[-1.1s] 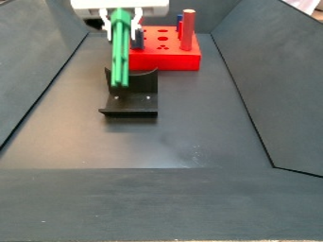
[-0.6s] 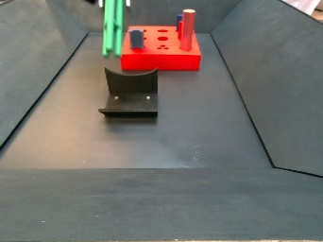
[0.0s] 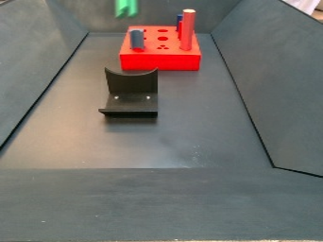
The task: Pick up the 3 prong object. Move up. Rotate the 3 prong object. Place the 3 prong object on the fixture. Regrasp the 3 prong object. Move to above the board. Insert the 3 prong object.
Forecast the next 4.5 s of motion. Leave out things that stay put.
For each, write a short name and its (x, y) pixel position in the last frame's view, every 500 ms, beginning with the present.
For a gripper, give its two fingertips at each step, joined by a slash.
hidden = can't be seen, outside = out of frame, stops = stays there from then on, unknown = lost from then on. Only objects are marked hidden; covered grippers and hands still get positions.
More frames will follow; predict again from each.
green three-prong object: (126, 6) hidden hidden hidden (171, 7) (165, 13) (161, 19) (162, 23) (163, 25) (164, 30)
gripper: outside outside outside outside outside outside (151, 6)/(160, 2) (153, 10)/(162, 6) (155, 12)/(162, 8) (155, 29)/(162, 25)

